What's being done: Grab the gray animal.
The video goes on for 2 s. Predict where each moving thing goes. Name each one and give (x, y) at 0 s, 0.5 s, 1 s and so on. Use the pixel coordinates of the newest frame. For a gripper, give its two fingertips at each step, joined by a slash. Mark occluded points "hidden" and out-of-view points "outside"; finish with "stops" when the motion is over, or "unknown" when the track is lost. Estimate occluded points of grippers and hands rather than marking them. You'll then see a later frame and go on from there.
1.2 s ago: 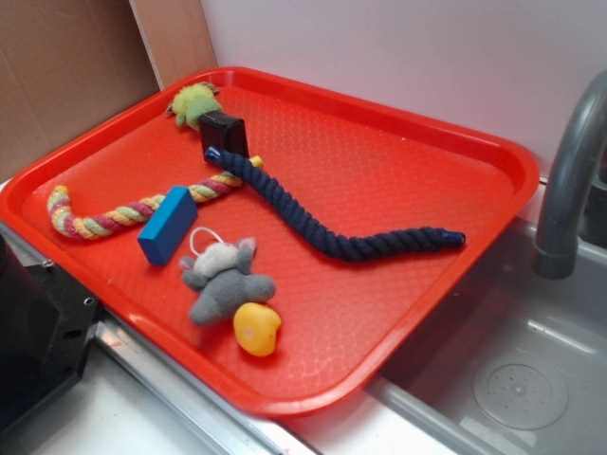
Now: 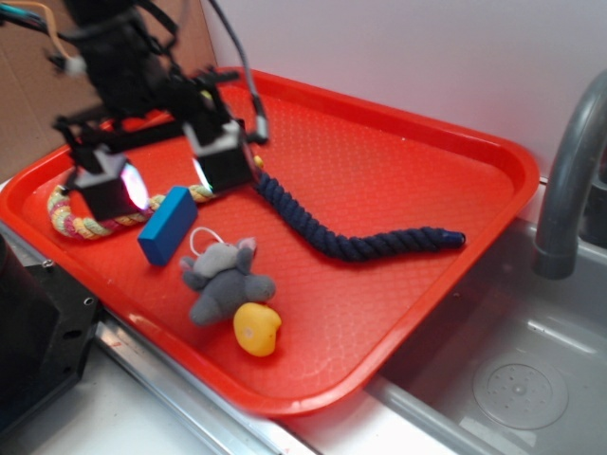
gray plush animal: (226, 282) (226, 282) (232, 280) (217, 260) (123, 91)
blue block: (168, 226) (168, 226) (175, 222) hidden (177, 209)
multicolored rope: (144, 207) (144, 207) (144, 207) (147, 197) (149, 191)
robot's right gripper: (140, 215)/(230, 193) (183, 244)/(268, 225) (194, 280)/(265, 273) (206, 267)/(263, 267) (145, 74)/(182, 87)

